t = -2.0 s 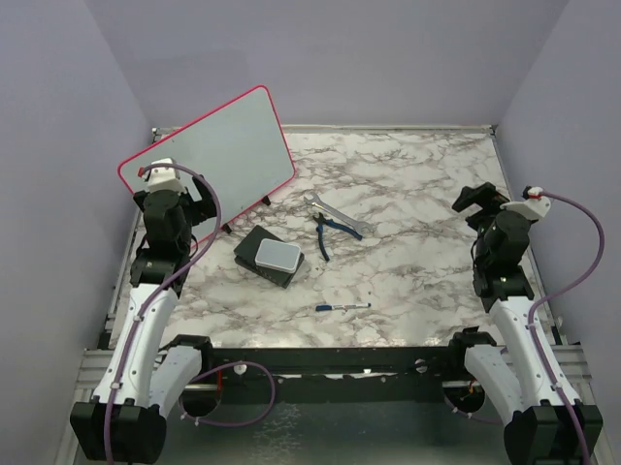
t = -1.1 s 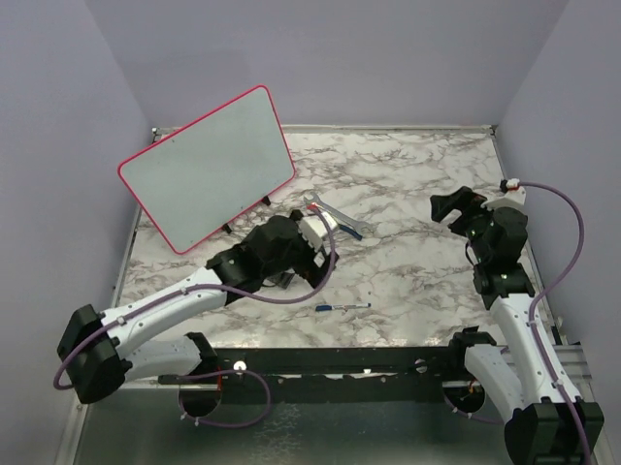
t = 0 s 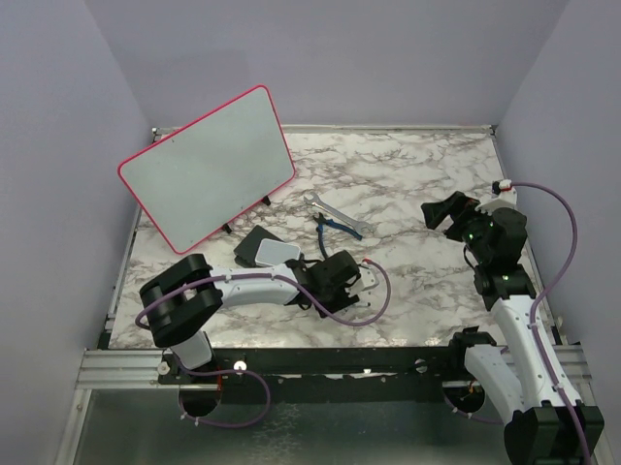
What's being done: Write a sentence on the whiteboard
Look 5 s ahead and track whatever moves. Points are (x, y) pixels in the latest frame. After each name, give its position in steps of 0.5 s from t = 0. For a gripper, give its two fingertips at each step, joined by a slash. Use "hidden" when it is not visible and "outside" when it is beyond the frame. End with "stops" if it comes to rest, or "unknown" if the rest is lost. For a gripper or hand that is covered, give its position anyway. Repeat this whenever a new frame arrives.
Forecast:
white marker pen: (344, 307) (345, 299) (345, 298) (344, 297) (344, 294) hidden hidden hidden hidden hidden hidden
robot's left gripper: (327, 294)/(333, 309) (332, 299)/(335, 304) (326, 295)/(334, 308) (324, 303)/(330, 314) (327, 307)/(328, 308) (325, 289)/(326, 291) (329, 286)/(330, 288) (331, 289)/(332, 291) stops
robot's right gripper: (425, 204)/(452, 213) (425, 205)/(452, 214) (421, 207)/(448, 216) (421, 207)/(448, 217) (418, 208)/(444, 216) (384, 237)/(397, 242) (352, 268)/(358, 267) (346, 277)/(348, 277) (347, 279)/(348, 278) (347, 282)/(347, 281) (345, 284)/(346, 284)

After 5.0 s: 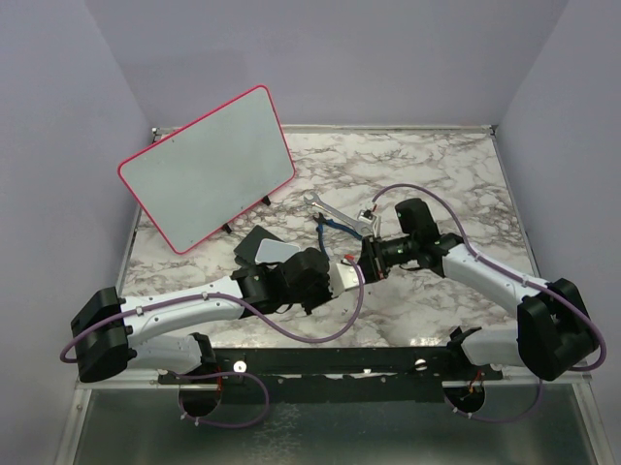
white marker pen: hidden hidden hidden hidden hidden (352, 242) (354, 224) (346, 224) (345, 224) (345, 227) (347, 232)
blue marker cap: hidden hidden hidden hidden hidden (329, 236) (334, 214) (326, 212) (324, 213) (324, 216) (325, 219)
robot's left gripper: (329, 293)/(329, 294) (327, 294)/(328, 296) (326, 296)/(326, 297) (325, 296)/(326, 297) (311, 263)/(329, 293) (289, 209)/(317, 210) (305, 209)/(320, 197) (318, 206)/(323, 198) (319, 203)/(320, 200) (318, 203)/(319, 202) (319, 206)/(320, 205)
robot's right gripper: (345, 285)/(346, 284) (343, 288)/(345, 287) (342, 290)/(343, 288) (341, 292)/(342, 291) (341, 275)/(342, 275) (348, 241)/(349, 240) (353, 224)/(354, 224) (341, 223)/(343, 222) (339, 223)/(341, 222) (340, 224)/(341, 224) (343, 228)/(344, 227)

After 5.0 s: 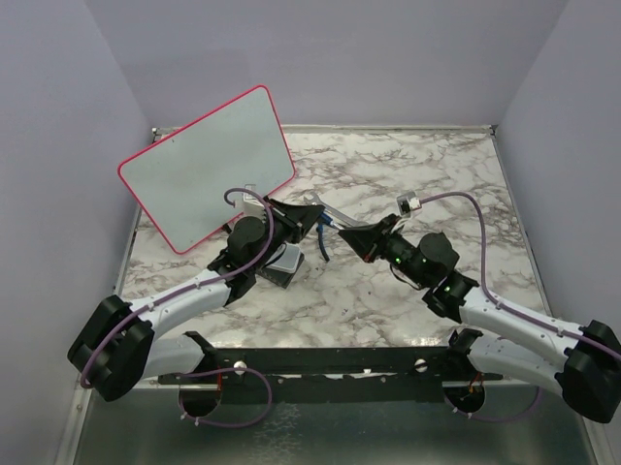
white marker pen: (347, 232) (365, 228) (382, 225) (400, 218) (396, 224) (396, 226) (398, 226) (363, 221) (297, 201) (275, 202) (278, 202)
blue marker cap: (325, 219) (330, 237) (335, 256) (338, 281) hidden hidden (327, 316) stops
robot's left gripper: (319, 206)/(320, 205) (295, 198)/(295, 196) (294, 204)/(295, 203) (340, 277)/(342, 277) (335, 307)/(337, 308) (326, 303)/(344, 316) (325, 250)/(354, 267) (229, 180)/(264, 179) (145, 176)/(180, 161) (122, 180)/(156, 160) (196, 203)/(223, 193)
robot's right gripper: (343, 228)/(344, 228) (352, 236)/(354, 236) (369, 233)/(371, 233) (398, 212)/(400, 213) (394, 221)/(396, 221) (394, 222)/(396, 222) (398, 223)/(400, 223) (361, 218)/(362, 217) (293, 201)/(294, 200) (264, 201)/(265, 200) (283, 201)/(284, 200)

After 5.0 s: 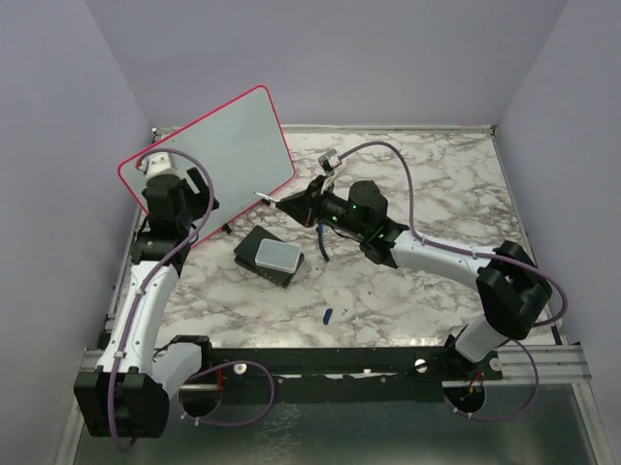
white marker pen: (278, 202) (319, 189) (332, 187) (334, 187) (335, 187) stops
red-framed whiteboard: (210, 169) (210, 169) (210, 169) (210, 169) (210, 169) (210, 169) (211, 170) (215, 171) (218, 174) (227, 177) (246, 179)
light grey rounded box: (278, 255) (278, 255) (278, 255) (278, 255) (278, 255) (278, 255) (278, 255) (280, 256) (288, 262) (297, 266) (310, 274)
flat black block: (269, 257) (269, 257) (269, 257) (269, 257) (269, 257) (269, 257) (269, 257) (271, 258) (278, 261) (285, 265) (298, 271)
robot's left gripper: (182, 200)/(209, 189) (217, 226)/(235, 217) (225, 236)/(236, 229) (227, 235)/(237, 229) (224, 234)/(232, 228) (223, 232)/(229, 229) (226, 231)/(228, 230) (227, 234)/(228, 233) (235, 238)/(236, 237) (245, 241)/(246, 240) (258, 244)/(260, 243)
robot's right gripper: (278, 202)/(279, 201) (321, 186)/(323, 185) (332, 187)/(333, 186) (334, 186)/(335, 185) (333, 187)/(334, 186) (333, 187)/(335, 187) (333, 188)/(334, 187) (333, 189)/(335, 188) stops

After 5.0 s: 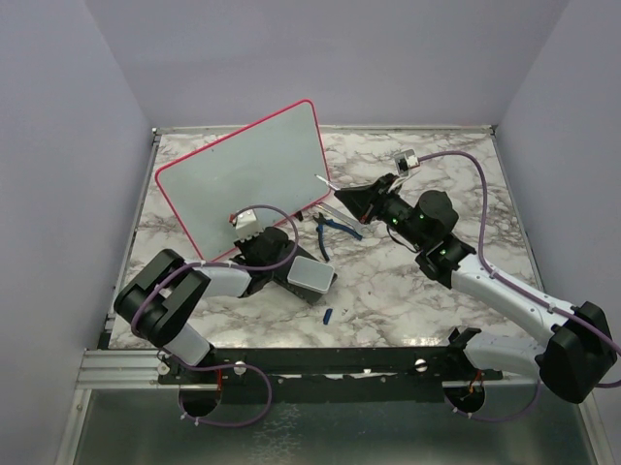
white marker pen: (339, 190) (339, 190) (339, 191) (340, 193) (336, 194) (315, 197) (263, 201) (242, 205) (235, 209) (228, 201) (226, 198)
robot's left gripper: (259, 244)/(261, 243) (264, 246)/(267, 245) (257, 252)/(268, 249) (255, 242)/(277, 238) (220, 143)/(252, 140) (120, 162)/(149, 143) (128, 199)/(152, 178) (132, 206)/(155, 185) (141, 208)/(165, 189) stops
robot's right gripper: (337, 191)/(338, 190) (337, 191)/(338, 190) (338, 191)/(339, 190) (339, 192)/(341, 191) (337, 196)/(339, 195) (314, 196)/(316, 195) (261, 203)/(263, 201) (241, 206)/(243, 204) (234, 209)/(235, 207) (223, 204)/(225, 202) (225, 197)/(227, 196)

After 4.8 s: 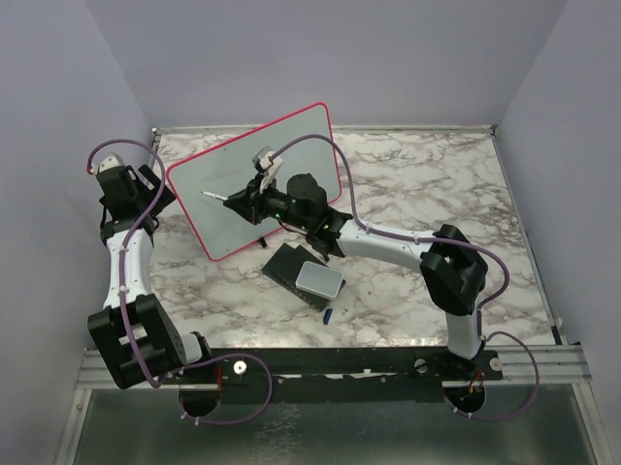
white marker pen: (226, 200) (226, 195) (224, 193) (220, 195) (220, 201) (228, 210) (236, 215) (235, 197) (228, 186) stops
robot's right gripper: (225, 201)/(226, 200) (224, 195)/(225, 193) (222, 195)/(223, 193) (218, 195)/(220, 194) (218, 200)/(220, 199) (226, 214)/(228, 213) (234, 213)/(236, 212) (234, 200)/(236, 198) (224, 183)/(226, 182) stops

